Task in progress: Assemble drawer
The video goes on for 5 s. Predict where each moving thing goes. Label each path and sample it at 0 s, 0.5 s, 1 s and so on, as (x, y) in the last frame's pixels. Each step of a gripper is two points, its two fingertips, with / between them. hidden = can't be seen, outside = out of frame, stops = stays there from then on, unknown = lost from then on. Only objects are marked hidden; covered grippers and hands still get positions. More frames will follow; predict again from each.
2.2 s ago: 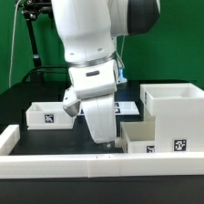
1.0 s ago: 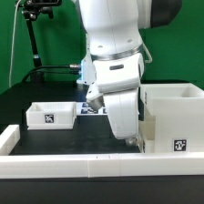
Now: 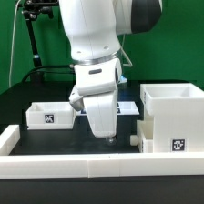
white drawer with knob: (164, 142) (164, 142) (166, 142) (168, 142) stops
gripper: (112, 141)/(112, 124) (122, 143)/(122, 126) (131, 143)/(134, 126) (106, 140)/(111, 124) (95, 126)/(103, 111) (81, 120)/(95, 107) (67, 107)/(92, 99) (67, 106)/(94, 99) (64, 108)/(91, 105) (64, 109)/(91, 106) (67, 110)/(94, 109)

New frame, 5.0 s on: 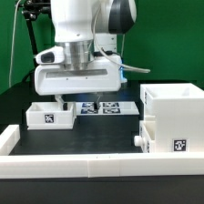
white drawer with knob: (51, 115) (51, 115) (51, 115) (52, 116) (57, 113) (66, 106) (74, 100) (80, 104) (89, 104) (95, 107) (101, 110)
gripper: (67, 110)/(94, 109) (64, 117)/(90, 116) (63, 117)/(85, 116) (71, 117)/(76, 116) (73, 117)/(74, 117) (86, 105)/(88, 105) (91, 99)/(93, 98) (89, 103)/(90, 103) (89, 102)/(90, 101) (88, 104)/(89, 103) (93, 109)/(93, 108)

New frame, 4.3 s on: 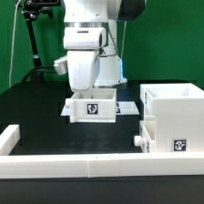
white drawer with knob: (93, 106) (99, 109) (105, 112) (120, 116) (125, 119) (127, 120) (137, 120) (140, 120) stops
gripper: (88, 103)/(88, 102) (93, 108)/(93, 107) (93, 109)/(93, 109) (104, 113)/(104, 112) (109, 115)/(109, 114) (110, 116)/(110, 115) (120, 116)/(120, 116) (122, 117)/(121, 114) (120, 100)/(116, 92) (86, 105)/(84, 96) (79, 123)/(78, 110)

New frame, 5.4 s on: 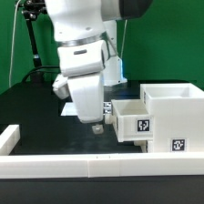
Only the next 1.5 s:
white drawer with knob: (140, 120) (151, 120) (162, 120) (169, 120)
gripper: (96, 131)/(96, 116) (123, 127)/(124, 112) (135, 126)/(138, 110) (105, 122)/(112, 108)

